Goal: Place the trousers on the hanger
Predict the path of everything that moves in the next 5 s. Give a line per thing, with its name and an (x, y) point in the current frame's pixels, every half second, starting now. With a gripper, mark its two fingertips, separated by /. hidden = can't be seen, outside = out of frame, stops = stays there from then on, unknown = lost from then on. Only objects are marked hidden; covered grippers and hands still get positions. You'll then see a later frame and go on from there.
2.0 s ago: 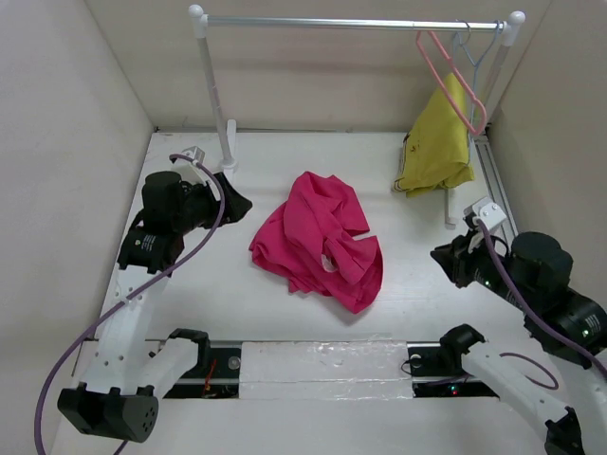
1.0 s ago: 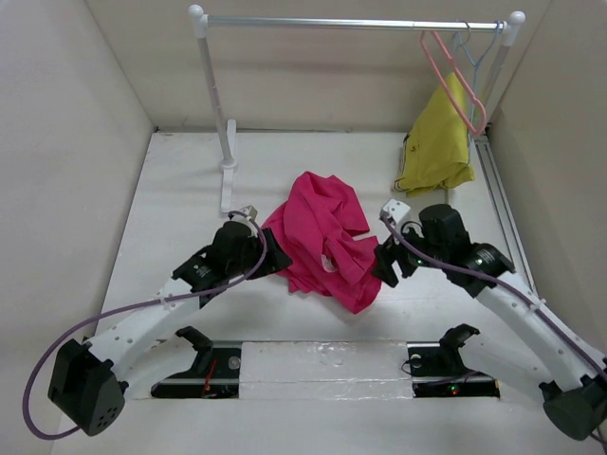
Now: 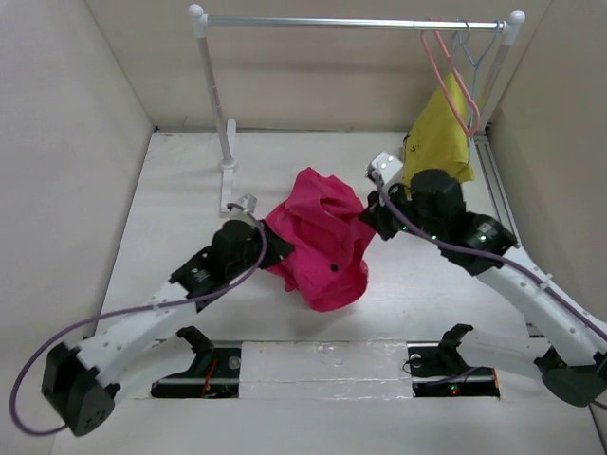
pink trousers: (319, 239) (325, 244) (328, 260) (326, 258) (329, 251) (331, 243) (337, 238) (353, 243) (353, 244) (346, 235) (310, 217)
robot's left gripper: (291, 246)/(293, 245) (305, 257)/(307, 257) (329, 260)/(353, 264) (222, 268)/(241, 247) (248, 287)/(254, 277) (245, 183)/(247, 182) (280, 212)/(303, 204) (256, 283)/(275, 260) (272, 267)/(277, 240) (262, 149)/(264, 147) (220, 212)/(231, 204)
robot's right gripper: (359, 215)/(359, 215) (403, 196)/(407, 194) (405, 240)/(405, 240) (373, 312)/(394, 301) (367, 320)/(370, 319) (394, 242)/(394, 242) (459, 250)/(459, 250) (469, 249)/(469, 249) (463, 250)/(463, 250) (455, 246)/(455, 246) (446, 246)/(446, 246)

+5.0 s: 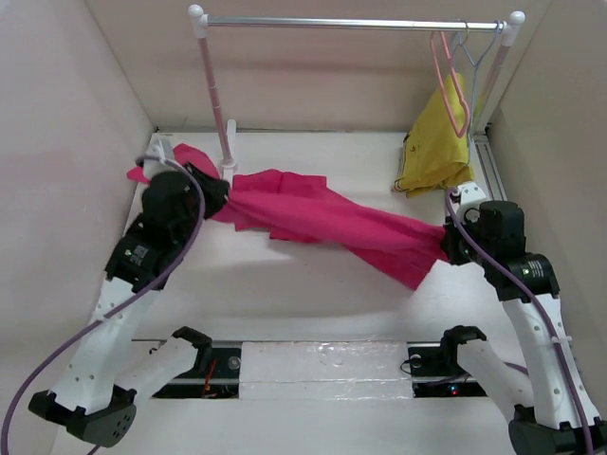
pink trousers: (309, 214) (320, 248) (322, 256) (322, 256) (313, 258) (313, 258) (312, 258) (331, 251) (347, 246) stops
robot's left gripper: (222, 184)/(227, 180) (197, 198)/(222, 178) (249, 216)/(269, 205) (249, 213)/(258, 208) (224, 225)/(231, 219) (218, 243)/(226, 234) (221, 246)/(232, 235) (220, 259)/(228, 248) (218, 220)/(231, 208) (248, 213)/(262, 207) (262, 210)/(264, 210)
robot's right gripper: (445, 242)/(445, 242) (443, 274)/(463, 267) (423, 263)/(438, 258) (461, 248)/(481, 257) (458, 249)/(462, 252) (481, 222)/(488, 228) (455, 239)/(465, 246) (480, 224)/(480, 224) (484, 221)/(484, 221) (408, 259)/(417, 260) (383, 277)/(394, 275)

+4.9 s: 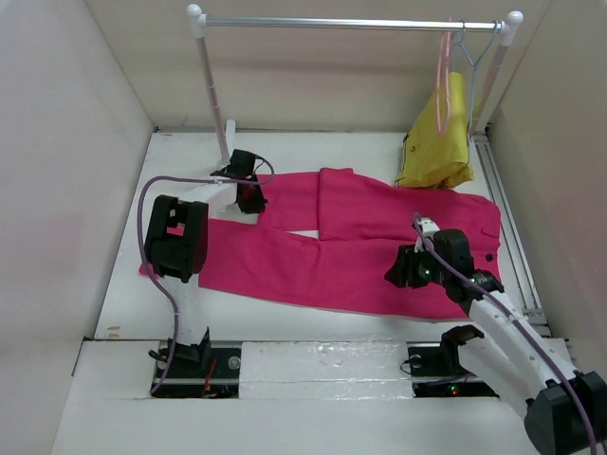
pink trousers: (347, 246) (341, 242) (321, 246) (317, 247) (317, 247) (317, 247) (318, 247) (320, 246) stops
robot's left gripper: (262, 211)/(264, 210) (235, 149)/(238, 148) (137, 186)/(145, 174) (149, 223)/(163, 203) (149, 273)/(156, 255) (154, 285)/(157, 275) (151, 271)/(152, 268) (142, 243)/(143, 240) (181, 220)/(182, 218) (174, 223)/(176, 221) (179, 232)/(181, 230)
robot's right gripper: (385, 276)/(395, 274) (379, 278)/(391, 275) (376, 277)/(390, 272) (384, 277)/(384, 277) (386, 282)/(394, 277) (389, 289)/(397, 284) (395, 282)/(405, 277) (416, 273)/(436, 273) (465, 285)/(472, 290) (479, 276)/(491, 287) (484, 237)/(502, 251)

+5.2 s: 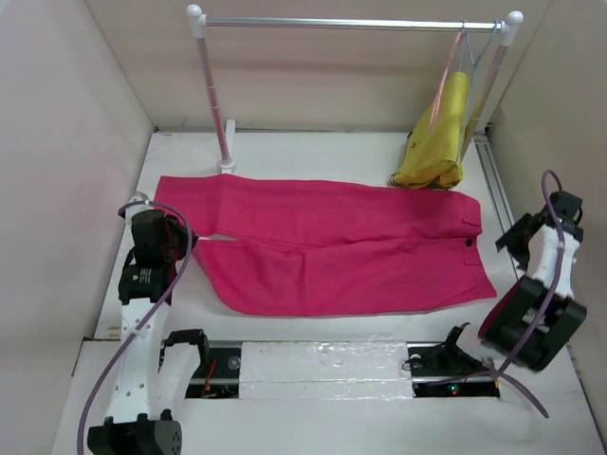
pink trousers: (322, 244) (323, 244) (325, 246) (327, 235) (328, 225) (328, 220) (326, 220) (326, 219) (326, 221) (324, 234) (320, 243)
robot's left gripper: (190, 232)/(191, 230) (198, 233)/(200, 231) (180, 231)/(182, 229) (156, 221)/(158, 219) (158, 202)/(160, 200) (170, 183)/(189, 172) (154, 222)/(172, 204) (180, 239)/(193, 227) (179, 229)/(181, 227) (159, 240)/(161, 239) (133, 234)/(156, 213)
robot's right gripper: (500, 251)/(516, 265) (478, 296)/(491, 310) (481, 301)/(481, 301) (512, 253)/(512, 253) (500, 209)/(500, 209) (478, 182)/(502, 190) (479, 227)/(479, 227) (459, 235)/(471, 248) (468, 237)/(468, 237) (474, 247)/(474, 247) (464, 235)/(484, 245)

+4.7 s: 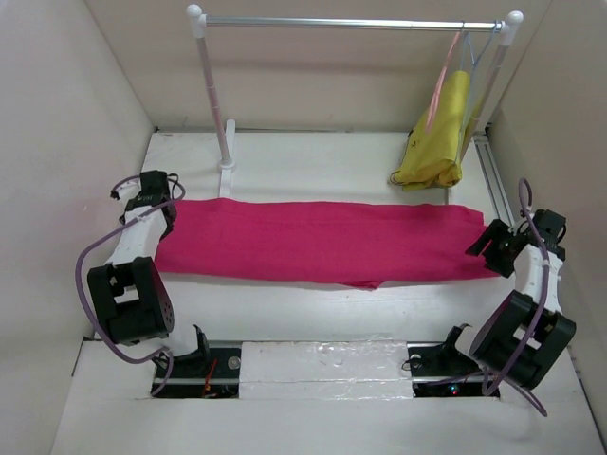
robot's left gripper: (144, 246)/(153, 239) (164, 215)/(185, 199) (267, 223)/(275, 221) (290, 249)/(298, 250) (293, 251)/(301, 251) (294, 251)/(301, 252) (294, 252)/(301, 253) (293, 253)/(300, 253) (275, 237)/(281, 236) (272, 212)/(284, 209) (291, 210)/(303, 211)
robot's right gripper: (467, 251)/(483, 263) (481, 229)/(481, 229) (483, 230)/(501, 238) (488, 229)/(505, 237) (487, 228)/(495, 231) (484, 223)/(498, 229) (482, 224)/(491, 229) (488, 225)/(488, 225) (499, 200)/(499, 200) (485, 185)/(485, 185) (481, 192)/(481, 192)

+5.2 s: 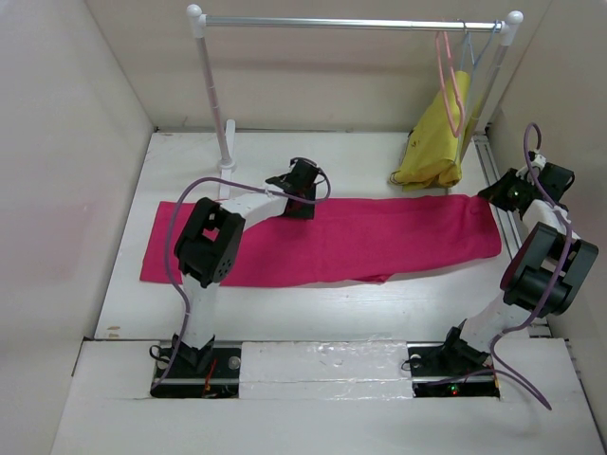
robot's left gripper: (291, 214)/(306, 216) (293, 216)/(304, 217) (295, 217)/(300, 218) (293, 219)/(304, 220) (295, 222)/(299, 222) (292, 221)/(294, 221) (298, 216)/(305, 218) (305, 218)/(313, 220) (307, 218)/(311, 219) (307, 219)/(309, 220) (303, 206)/(305, 207)
robot's right gripper: (480, 192)/(480, 192) (479, 192)/(479, 192) (481, 193)/(481, 193) (481, 193)/(481, 193) (480, 194)/(480, 194) (480, 194)/(480, 194) (480, 194)/(480, 194) (480, 194)/(480, 194) (480, 194)/(480, 194) (480, 195)/(480, 195) (493, 190)/(493, 190)

